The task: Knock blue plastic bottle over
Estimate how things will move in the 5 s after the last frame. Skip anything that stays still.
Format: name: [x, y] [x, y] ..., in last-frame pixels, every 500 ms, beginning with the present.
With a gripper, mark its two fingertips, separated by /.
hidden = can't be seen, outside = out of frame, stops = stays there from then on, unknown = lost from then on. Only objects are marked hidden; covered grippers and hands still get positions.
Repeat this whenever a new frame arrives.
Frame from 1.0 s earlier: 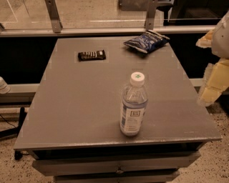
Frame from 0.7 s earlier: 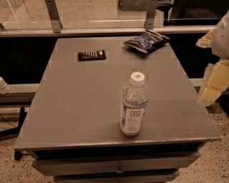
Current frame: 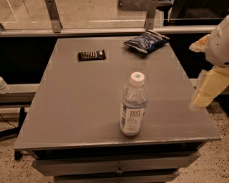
clear plastic bottle with blue and white label: [133, 105] [133, 105] [133, 105] [133, 105] [132, 104] [136, 96] [139, 87] [139, 78] [131, 70] [120, 80] [123, 90]
robot gripper with yellow fingers: [193, 108]/[191, 48] [178, 113]/[178, 56] [165, 120]/[168, 65] [145, 123]/[152, 72] [123, 117]/[134, 76] [126, 106]/[135, 71] [129, 96]/[137, 66] [127, 86]/[135, 61] [119, 78]/[125, 56] [107, 88]/[113, 67] [112, 99]/[117, 78]

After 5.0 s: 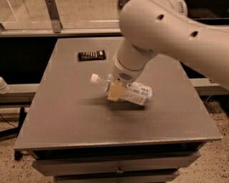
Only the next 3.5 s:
clear plastic bottle with blue and white label: [123, 90] [134, 88] [135, 85] stops
robot gripper with yellow fingers: [112, 99]/[117, 78] [124, 99]/[128, 78] [125, 99]/[130, 73] [125, 100]/[130, 66] [123, 98]/[129, 60] [153, 105]/[156, 59] [182, 111]/[184, 58] [202, 115]/[203, 58]

